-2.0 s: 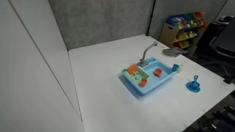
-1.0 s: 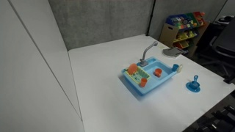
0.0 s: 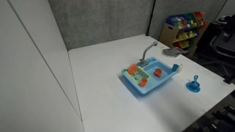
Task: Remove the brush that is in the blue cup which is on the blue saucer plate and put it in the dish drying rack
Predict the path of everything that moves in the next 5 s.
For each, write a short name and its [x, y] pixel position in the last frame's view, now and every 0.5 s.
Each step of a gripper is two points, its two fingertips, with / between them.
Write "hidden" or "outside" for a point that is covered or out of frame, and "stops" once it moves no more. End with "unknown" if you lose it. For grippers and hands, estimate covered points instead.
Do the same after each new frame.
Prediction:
gripper: outside/[226, 42] outside/[216, 52] [233, 59]/[214, 59] [233, 58]/[213, 59] [229, 60]/[210, 60] [220, 64]/[204, 63] [216, 69]/[201, 68] [210, 72]/[196, 71] [209, 72]/[195, 71] [206, 74]/[193, 73] [204, 77]/[192, 76]

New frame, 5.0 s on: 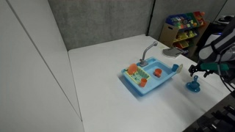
blue dish brush: [195, 81] [195, 81] [195, 81] [195, 81] [196, 81] [198, 81] [198, 77] [197, 71] [197, 71] [196, 71] [192, 69]
gripper: [204, 77]/[192, 76] [201, 77]/[191, 77] [199, 77]/[191, 77] [198, 77]/[191, 77] [197, 78]/[193, 78] [199, 77]/[195, 77] [203, 73]/[199, 73] [200, 66]/[195, 66] [199, 66]/[195, 66] [199, 66]/[194, 66] [194, 64]/[190, 64]

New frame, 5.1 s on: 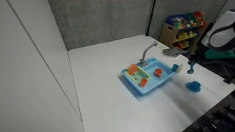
blue dish brush: [191, 68] [183, 67] [178, 66] [174, 66] [172, 66] [166, 65] [158, 65] [155, 68] [155, 70] stops
gripper: [193, 64]/[189, 64] [185, 62]/[181, 62] [176, 61]/[173, 61] [175, 61]/[171, 61] [174, 61]/[171, 61] [169, 60]/[165, 60] [160, 59]/[156, 59] [158, 63]/[154, 62] [157, 65]/[154, 65] stops

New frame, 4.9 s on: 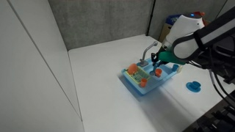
blue dish brush: [153, 70] [152, 70] [150, 72] [147, 72] [146, 72] [146, 74] [143, 76] [138, 79] stops
gripper: [157, 66]/[153, 65] [157, 67]/[153, 65] [155, 67]/[151, 66] [152, 68]/[149, 66] [150, 68]/[147, 67] [150, 70]/[147, 69] [151, 72]/[148, 70] [154, 73]/[145, 68] [154, 71]/[143, 67] [157, 67]/[145, 65] [163, 63]/[151, 62]

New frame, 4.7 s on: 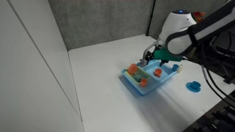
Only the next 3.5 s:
gripper: [160, 65]/[147, 63] [167, 61]/[154, 61] [176, 57]/[162, 57] [190, 49]/[175, 50] [208, 39]/[192, 41] [228, 32]/[214, 37] outside/[229, 34] outside/[234, 34]

